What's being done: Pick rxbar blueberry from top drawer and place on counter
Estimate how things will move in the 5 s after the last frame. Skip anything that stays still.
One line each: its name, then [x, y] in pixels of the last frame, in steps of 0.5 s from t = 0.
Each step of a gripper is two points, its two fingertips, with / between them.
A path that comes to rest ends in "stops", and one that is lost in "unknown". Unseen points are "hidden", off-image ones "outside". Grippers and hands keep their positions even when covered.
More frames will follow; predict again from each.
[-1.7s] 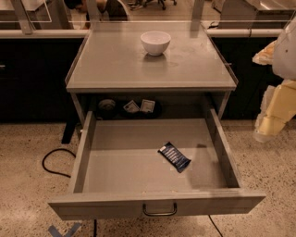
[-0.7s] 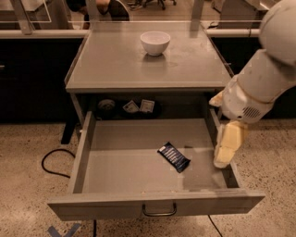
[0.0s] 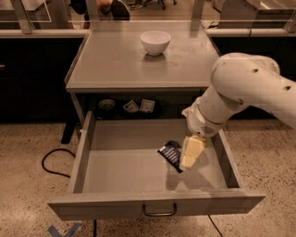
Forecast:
dark blue rxbar: [174, 157] [174, 157] [174, 157] [174, 157] [174, 157] [174, 157] [174, 157] [175, 158] [175, 160] [170, 160] [166, 130]
robot gripper with yellow fingers: [184, 168]/[183, 112] [180, 163]/[184, 112] [177, 159]/[184, 111] [171, 159]/[182, 115] [159, 176]/[170, 136] [157, 178]/[169, 138] [156, 177]/[168, 140] [156, 171]/[166, 141] [157, 163]/[163, 145] [154, 157]/[157, 148] [146, 127]/[148, 121]

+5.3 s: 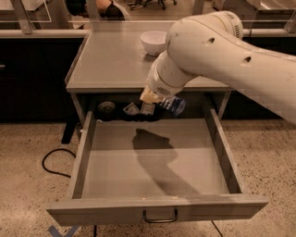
dark blue rxbar: [166, 101] [160, 90] [159, 71] [160, 47] [161, 24] [176, 16] [192, 8] [201, 19] [210, 29] [214, 45] [208, 71]
robot gripper with yellow fingers: [142, 99]/[145, 93] [135, 88]/[137, 83] [133, 69]/[135, 64] [133, 47]/[136, 42] [134, 24]/[136, 19] [151, 17]/[153, 12] [167, 10]/[170, 6] [178, 21]/[180, 17] [188, 33]/[190, 28] [194, 48]/[196, 43] [191, 72]/[193, 67]

